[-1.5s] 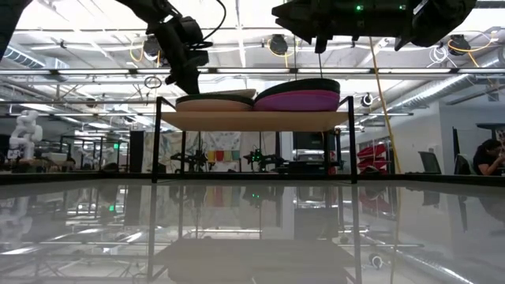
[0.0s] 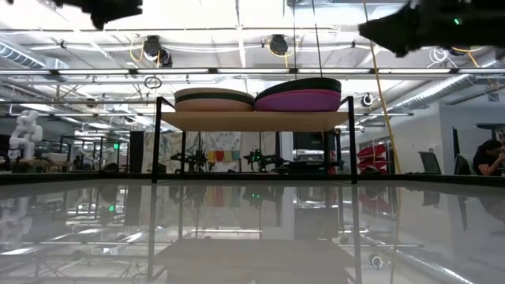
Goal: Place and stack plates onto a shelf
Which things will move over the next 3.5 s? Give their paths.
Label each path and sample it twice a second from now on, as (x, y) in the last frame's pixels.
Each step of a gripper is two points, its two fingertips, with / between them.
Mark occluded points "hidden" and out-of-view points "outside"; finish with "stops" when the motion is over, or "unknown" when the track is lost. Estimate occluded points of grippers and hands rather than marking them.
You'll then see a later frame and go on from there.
robot's left gripper: (144, 12)/(145, 4) (126, 46)/(125, 39) (133, 81)/(132, 75) (134, 88)/(133, 82) stops
robot's right gripper: (357, 27)/(356, 32) (377, 49)/(376, 52) (384, 70)/(384, 70) (383, 80)/(383, 80) stops

